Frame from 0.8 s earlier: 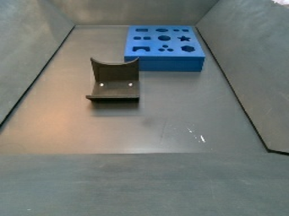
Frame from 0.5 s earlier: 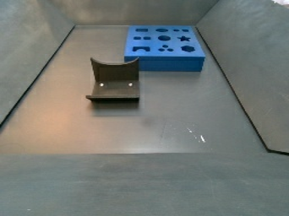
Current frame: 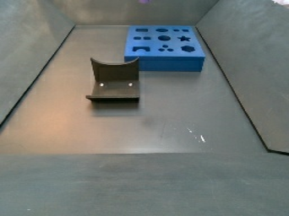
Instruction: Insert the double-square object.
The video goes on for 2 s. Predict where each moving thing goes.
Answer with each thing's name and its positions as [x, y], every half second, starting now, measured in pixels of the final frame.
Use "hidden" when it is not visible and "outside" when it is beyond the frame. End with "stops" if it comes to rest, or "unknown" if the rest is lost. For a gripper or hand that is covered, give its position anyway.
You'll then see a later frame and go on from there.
purple double-square peg: [144, 0] [142, 5] [140, 10] [141, 17] [143, 24]

